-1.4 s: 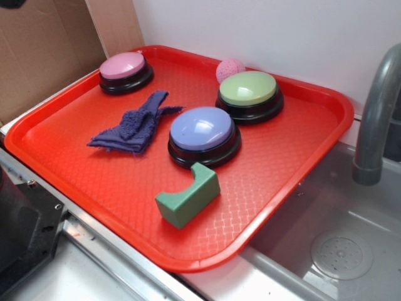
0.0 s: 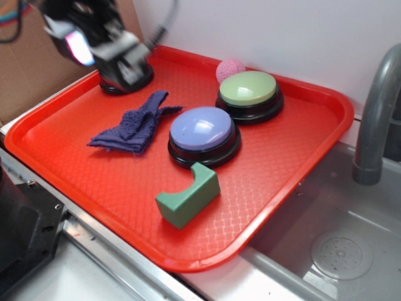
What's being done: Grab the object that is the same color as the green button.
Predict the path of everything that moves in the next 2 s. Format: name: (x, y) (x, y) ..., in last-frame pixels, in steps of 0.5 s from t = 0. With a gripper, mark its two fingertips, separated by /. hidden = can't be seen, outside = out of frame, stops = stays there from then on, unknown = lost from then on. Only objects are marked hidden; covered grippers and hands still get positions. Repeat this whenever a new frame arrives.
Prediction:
green arch block: (189, 197) (189, 197) (189, 197) (175, 195) (137, 156)
robot's right gripper: (99, 66)/(137, 81) (151, 129)/(196, 147) (169, 189)/(210, 205) (179, 198)/(200, 207) (141, 151)/(160, 158)

